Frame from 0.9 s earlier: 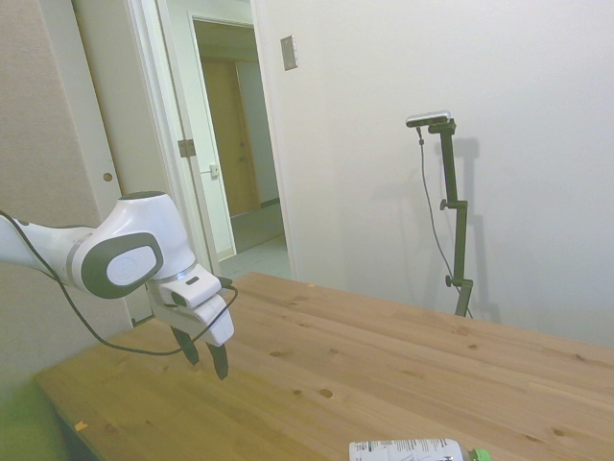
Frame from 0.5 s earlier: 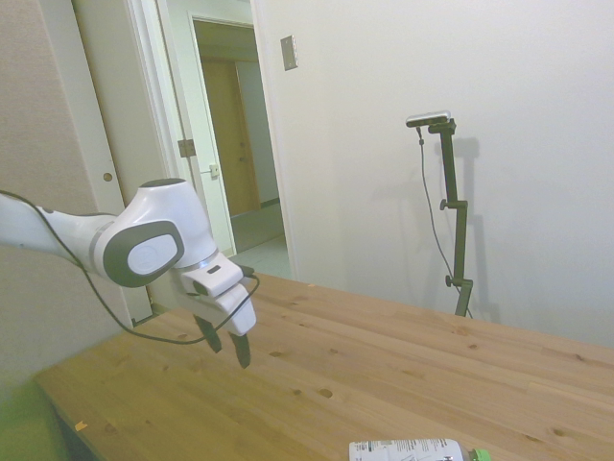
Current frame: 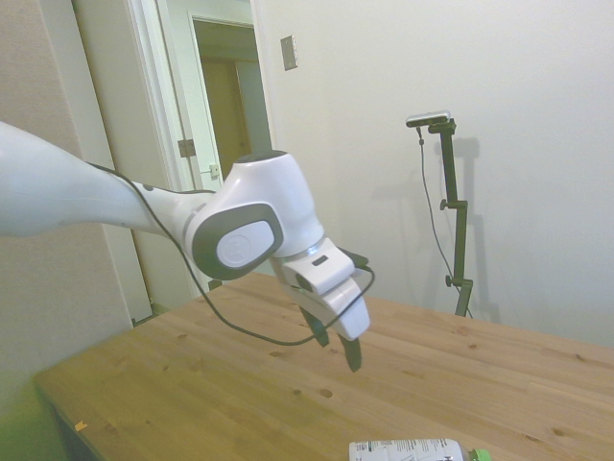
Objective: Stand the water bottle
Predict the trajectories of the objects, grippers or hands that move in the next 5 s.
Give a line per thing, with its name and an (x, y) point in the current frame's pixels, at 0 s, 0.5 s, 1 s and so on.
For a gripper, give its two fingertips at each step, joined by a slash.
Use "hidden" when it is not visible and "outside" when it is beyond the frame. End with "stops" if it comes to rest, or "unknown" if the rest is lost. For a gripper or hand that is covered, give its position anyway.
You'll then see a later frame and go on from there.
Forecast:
white water bottle with green cap: (415, 458) (415, 458) (415, 458) (415, 458) (415, 458) (411, 459) (401, 454) (388, 391) (370, 326) (346, 309) (333, 309)
gripper: (352, 363)/(325, 341) (447, 407)/(415, 374) (483, 459)/(447, 416) outside/(457, 437) outside/(457, 443) outside/(463, 450) (462, 454)/(451, 441) (427, 343)/(417, 335) (384, 269)/(375, 265) (349, 260)/(343, 258) (336, 274)/(330, 271)

